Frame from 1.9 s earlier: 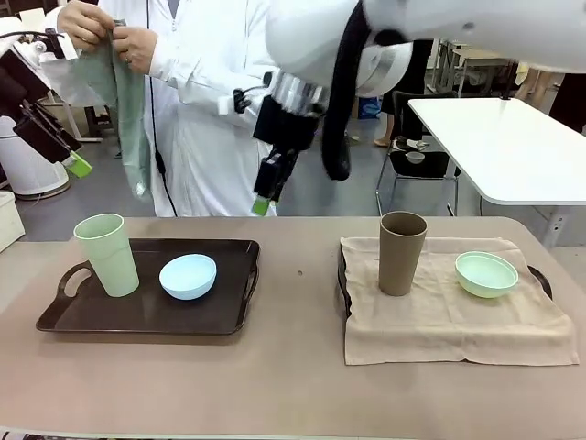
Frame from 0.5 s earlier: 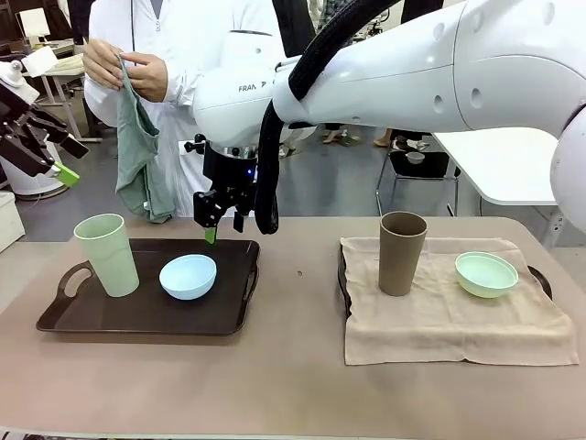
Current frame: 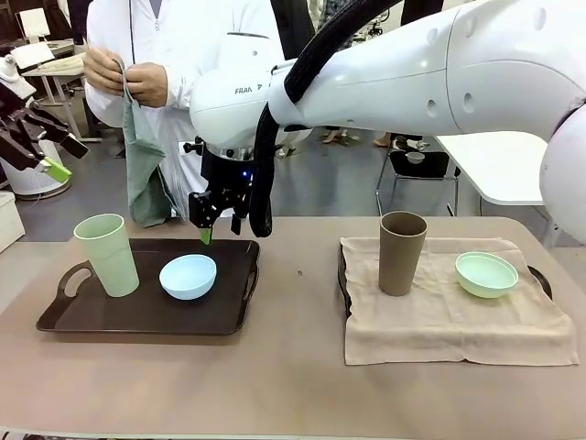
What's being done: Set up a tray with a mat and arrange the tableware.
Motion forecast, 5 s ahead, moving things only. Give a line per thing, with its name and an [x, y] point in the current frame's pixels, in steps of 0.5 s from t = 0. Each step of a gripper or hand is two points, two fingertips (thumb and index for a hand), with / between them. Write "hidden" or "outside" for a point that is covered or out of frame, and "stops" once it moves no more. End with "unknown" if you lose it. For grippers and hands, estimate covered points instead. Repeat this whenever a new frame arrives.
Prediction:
green cloth mat: [145, 154] [138, 148] [128, 142] [124, 132] [135, 132] [154, 142] [149, 137] [149, 137] [152, 136] [165, 127] [168, 120]
hand on the left: [120, 60]/[123, 72] [94, 63]/[100, 70] [51, 51]/[56, 57] [40, 25]/[46, 31] [84, 19]/[86, 30] [148, 33]/[145, 50] [125, 70]/[133, 83] [106, 84]/[114, 96] [82, 72]/[85, 84] [83, 69]/[92, 79] [79, 52]/[88, 64]
hand on the right: [127, 68]/[125, 74] [146, 72]/[139, 81] [178, 80]/[173, 87] [193, 85]/[188, 92] [175, 73]/[169, 80] [144, 49]/[136, 57] [154, 55]/[148, 61] [174, 60]/[167, 66] [203, 62]/[195, 72] [221, 50]/[213, 59] [235, 43]/[227, 53]
robot's left gripper: [70, 179]/[86, 156] [40, 202]/[79, 183] [47, 203]/[79, 185] [49, 203]/[81, 186] [50, 233]/[81, 215] [56, 253]/[89, 232] [75, 259]/[106, 237] [86, 266]/[117, 245] [101, 266]/[129, 245] [107, 267]/[132, 247] [121, 261]/[127, 256]
robot's right gripper: [235, 232]/[207, 241] [232, 242]/[200, 248] [230, 244]/[198, 250] [230, 245]/[198, 250] [238, 251]/[207, 258] [234, 251]/[203, 258] [233, 264]/[203, 271] [231, 270]/[201, 277] [228, 274]/[206, 280] [222, 276]/[209, 280] [212, 275]/[210, 276]

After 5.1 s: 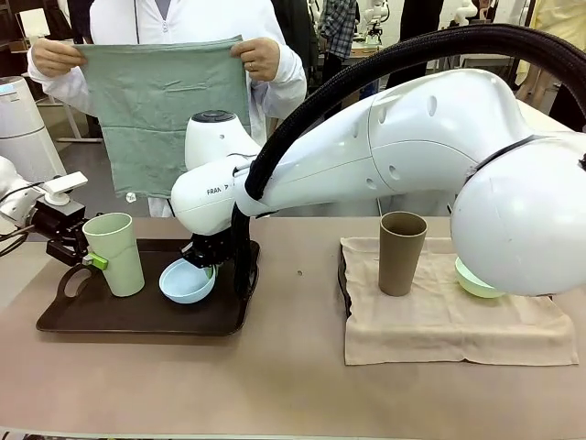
light green cup: [115, 253] [98, 235] [46, 179] [47, 181] [47, 181] [47, 181] [47, 181] [47, 181] [47, 181] [47, 181] [66, 204]
light blue bowl: [188, 280] [172, 262] [160, 217] [162, 217] [162, 217] [162, 217] [162, 217] [162, 217] [162, 217] [162, 217] [179, 231]
green cloth mat: [168, 119] [162, 124] [156, 194] [144, 277] [146, 301] stops
hand on the left: [78, 49]/[87, 60] [70, 54]/[80, 68] outside [21, 296]/[30, 309] [22, 303]/[35, 318] [60, 258]/[70, 270] [98, 212]/[106, 222] [136, 167]/[141, 174] outside outside [168, 212]/[162, 221]
hand on the right: [238, 42]/[230, 51] [236, 54]/[226, 61] [270, 171]/[267, 186] [231, 293]/[224, 308] [230, 312]/[221, 330] outside outside outside [296, 214]/[301, 224] [283, 216]/[288, 227] [283, 216]/[288, 227]
robot's left gripper: [118, 261]/[127, 255] [90, 250]/[116, 230] [32, 198]/[66, 170] [35, 201]/[69, 174] [35, 201]/[69, 174] [35, 201]/[68, 174] [35, 201]/[68, 174] [35, 201]/[68, 174] [35, 201]/[68, 174] [35, 201]/[68, 174] [53, 219]/[83, 193]
robot's right gripper: [213, 275]/[211, 276] [201, 261]/[198, 261] [193, 215]/[191, 215] [194, 214]/[192, 215] [194, 214]/[191, 215] [194, 214]/[191, 215] [194, 214]/[191, 215] [194, 214]/[191, 215] [194, 214]/[191, 215] [194, 214]/[191, 215] [205, 227]/[203, 228]

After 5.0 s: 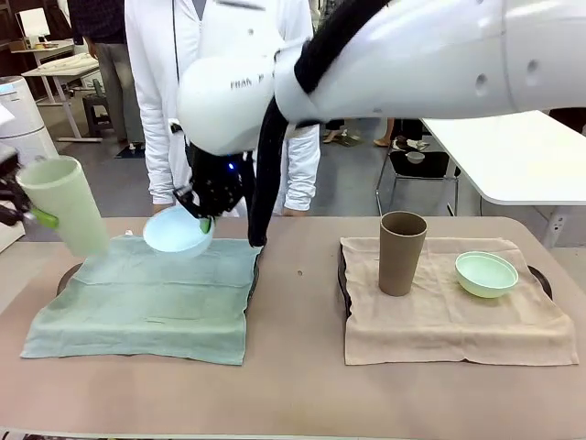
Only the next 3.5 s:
light green cup: [66, 204] [100, 241] [111, 250] [115, 254] [113, 256] [110, 255] stops
light blue bowl: [179, 231] [204, 253] [208, 262] [213, 267] [217, 271] stops
hand on the left: [168, 212]/[162, 221] [160, 215]/[154, 224] stops
robot's left gripper: [53, 219]/[83, 193] [95, 262]/[122, 239] [103, 268]/[129, 244] [104, 270]/[131, 246] [100, 269]/[129, 243] [87, 266]/[115, 242] [59, 261]/[85, 240] outside/[9, 192]
robot's right gripper: [205, 227]/[203, 228] [233, 250]/[231, 250] [232, 259]/[230, 259] [238, 264]/[229, 266] [244, 261]/[224, 266] [248, 227]/[212, 238] [254, 203]/[213, 219] [301, 196]/[255, 218]

